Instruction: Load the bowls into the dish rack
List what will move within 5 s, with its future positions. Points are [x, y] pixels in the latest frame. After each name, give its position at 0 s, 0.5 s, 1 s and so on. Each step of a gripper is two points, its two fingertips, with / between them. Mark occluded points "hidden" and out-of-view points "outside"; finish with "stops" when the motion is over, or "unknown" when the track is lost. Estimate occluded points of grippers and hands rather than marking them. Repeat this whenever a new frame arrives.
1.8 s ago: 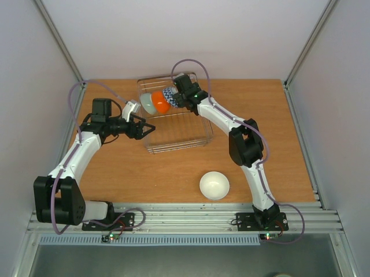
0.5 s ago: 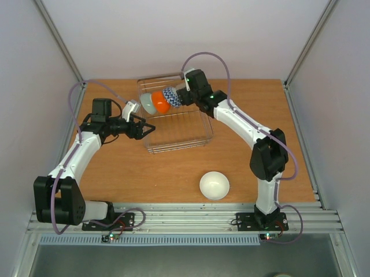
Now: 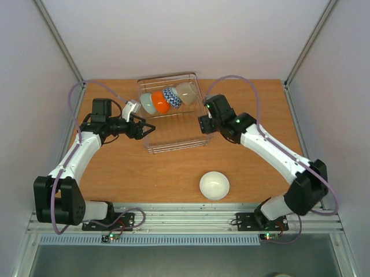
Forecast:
white bowl: [214, 185] [214, 185] [214, 185] [214, 185] [213, 185] [210, 185] [204, 178] [183, 151] [168, 133] [164, 131] [160, 132]
robot's left gripper: [143, 119]/[153, 123] [143, 119]/[153, 123] [144, 119]/[154, 123] [144, 119]/[154, 124] [144, 119]/[154, 124] [144, 119]/[154, 123] [144, 119]/[154, 123] [149, 123]/[159, 128] [152, 125]/[162, 131] [154, 127]/[158, 128] [151, 126]/[152, 126]
robot's right gripper: [197, 119]/[210, 109] [211, 151]/[224, 143] [215, 166]/[228, 160] [214, 178]/[224, 172] [212, 182]/[220, 179] [214, 182]/[215, 181] [212, 174]/[212, 174] [185, 141]/[186, 141] [175, 122]/[175, 121] [171, 120]/[171, 120] [164, 124]/[168, 120]

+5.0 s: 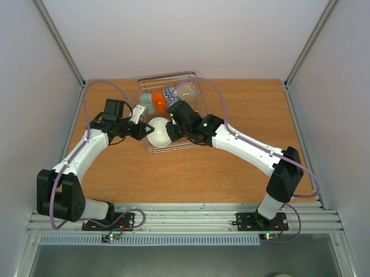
white bowl: [160, 132] [160, 135] [159, 134] [159, 134] [159, 135] [159, 135] [162, 130] [174, 120] [188, 116] [190, 120] [191, 123]
robot's left gripper: [151, 126]/[152, 126] [154, 128]/[155, 128] [153, 127]/[154, 127] [153, 127]/[154, 127] [154, 127]/[154, 127] [154, 127]/[154, 127] [151, 123]/[159, 128] [134, 116]/[148, 120] [130, 114]/[145, 118] stops
robot's right gripper: [163, 124]/[167, 120] [163, 136]/[177, 117] [165, 140]/[175, 124] [164, 139]/[169, 125] [163, 141]/[166, 128] [162, 141]/[166, 130] [160, 139]/[166, 127] [164, 117]/[176, 105] [175, 116]/[187, 104] [174, 122]/[184, 109] [179, 128]/[187, 115]

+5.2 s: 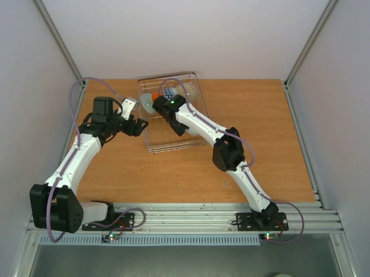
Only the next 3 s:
white bowl: [192, 125] [192, 125] [185, 128] stops
robot's left gripper: [130, 114]/[145, 118] [130, 114]/[145, 118] [130, 114]/[145, 117] [130, 114]/[145, 117] [129, 113]/[144, 117] [124, 112]/[139, 115] [121, 111]/[136, 113]
robot's right gripper: [180, 129]/[188, 115] [179, 129]/[187, 116] [171, 133]/[181, 116] [170, 129]/[181, 112] [176, 128]/[191, 111] [201, 136]/[220, 121] [219, 137]/[240, 128]

